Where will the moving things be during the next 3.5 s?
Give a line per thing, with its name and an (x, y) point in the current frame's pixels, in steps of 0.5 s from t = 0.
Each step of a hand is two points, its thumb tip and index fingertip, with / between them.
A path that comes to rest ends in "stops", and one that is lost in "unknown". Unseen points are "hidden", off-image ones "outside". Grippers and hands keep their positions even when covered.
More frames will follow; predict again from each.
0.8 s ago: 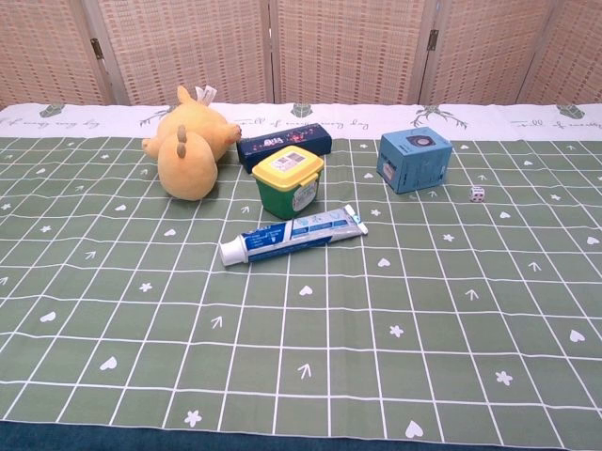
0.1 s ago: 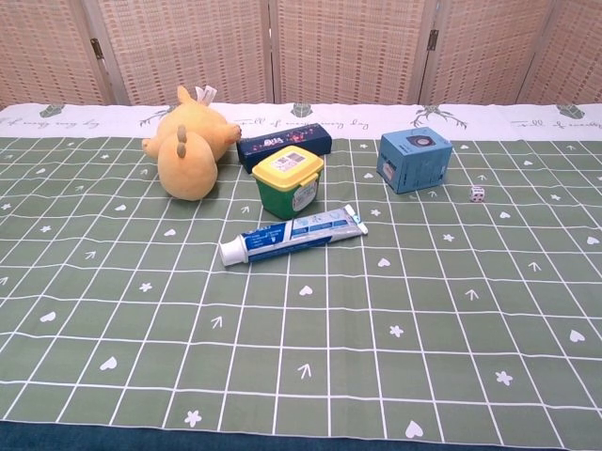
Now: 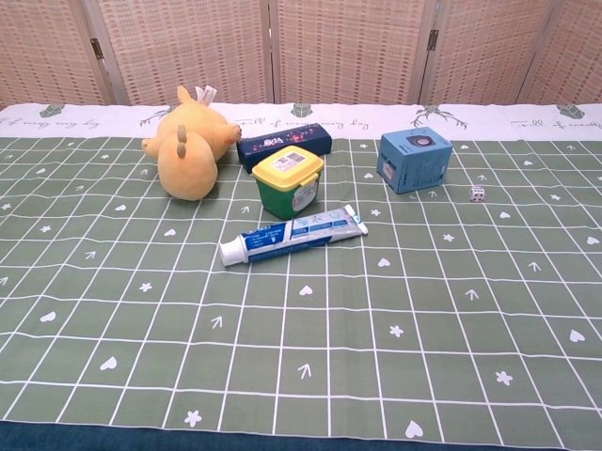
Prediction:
small white die: (477, 194) (477, 194) (477, 194) (476, 193) (469, 187) (486, 137) (455, 148) (388, 218)
robot hand: outside (547, 183)/(526, 156) (489, 192)/(480, 176) (471, 198)/(468, 186) (463, 193)/(459, 181) (481, 143)/(475, 130) (512, 108)/(496, 62) (535, 110)/(508, 18)

